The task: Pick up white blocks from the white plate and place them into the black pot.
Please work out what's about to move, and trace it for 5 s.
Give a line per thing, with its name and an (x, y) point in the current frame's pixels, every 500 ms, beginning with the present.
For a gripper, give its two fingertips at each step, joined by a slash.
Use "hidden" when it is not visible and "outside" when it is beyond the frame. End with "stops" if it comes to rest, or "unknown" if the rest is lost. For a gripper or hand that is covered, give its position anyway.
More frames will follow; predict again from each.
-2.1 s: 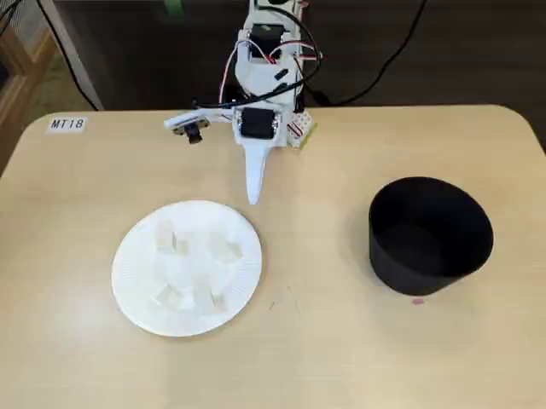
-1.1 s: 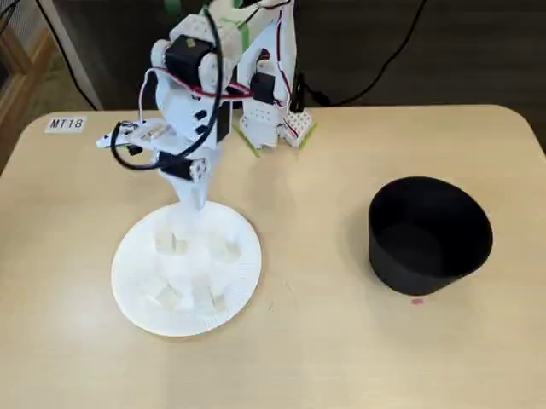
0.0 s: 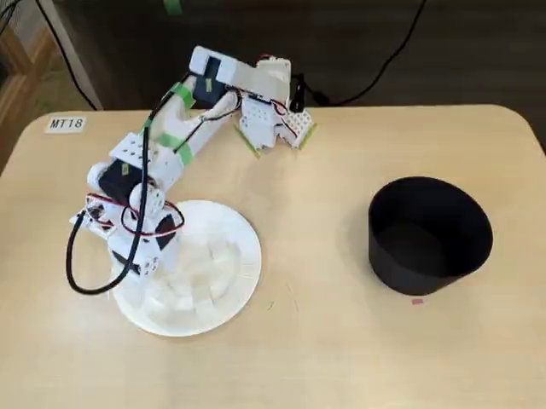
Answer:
white block: (167, 297) (163, 293) (114, 292) (393, 179) (411, 207) (417, 236) (410, 251) (408, 247) stops
white robot gripper: (139, 304)/(170, 280) (154, 299)/(167, 283) (96, 303)/(125, 279) (404, 188)/(386, 183) (424, 217)/(406, 214) (417, 228)/(404, 226) (333, 212)/(331, 210) (199, 195)/(201, 193) (165, 230)/(170, 223) (162, 252)/(170, 235) (165, 266)/(169, 243)

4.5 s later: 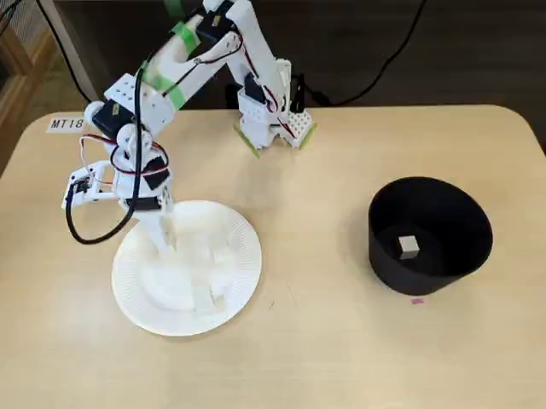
white block: (165, 241) (165, 247) (157, 252) (204, 214) (353, 187) (424, 216) (416, 264) (410, 262) stops
white robot gripper: (162, 252)/(170, 235) (165, 266)/(169, 243) (156, 268)/(161, 247) (200, 225)/(208, 210) (363, 193)/(350, 188) (435, 195)/(416, 195) (411, 205)/(404, 204) (260, 209)/(260, 205) (233, 265)/(233, 249) (217, 292)/(219, 267) (204, 305)/(207, 282)

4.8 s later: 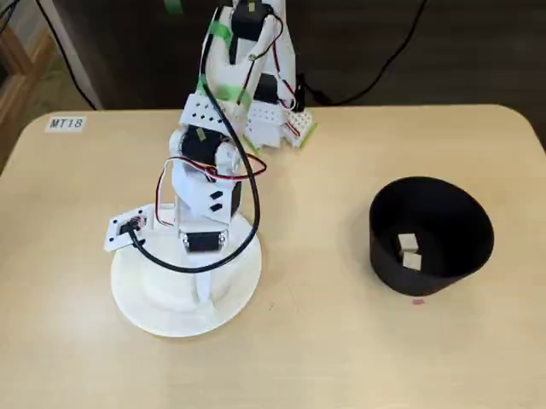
white block: (203, 299) (203, 299) (199, 294) (366, 199) (426, 200) (427, 268) (432, 262) stops
white robot gripper: (204, 302)/(207, 278) (203, 308)/(206, 288) (199, 305)/(201, 285) (379, 205)/(361, 202) (443, 205)/(421, 206) (453, 222)/(415, 222) (275, 206)/(275, 203) (224, 216)/(225, 211) (224, 235)/(224, 224) (223, 254)/(224, 236) (216, 262)/(217, 243)

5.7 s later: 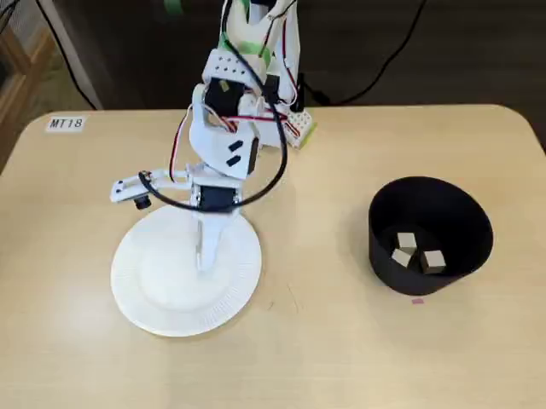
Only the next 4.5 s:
white block: (206, 259) (364, 200) (417, 194) (421, 218) (423, 258) (423, 273) stops
white robot gripper: (206, 269)/(206, 251) (375, 206)/(358, 201) (433, 191)/(412, 199) (413, 186)/(397, 203) (318, 132)/(313, 136) (280, 137)/(280, 135) (282, 181)/(282, 177) (284, 199)/(284, 195) stops

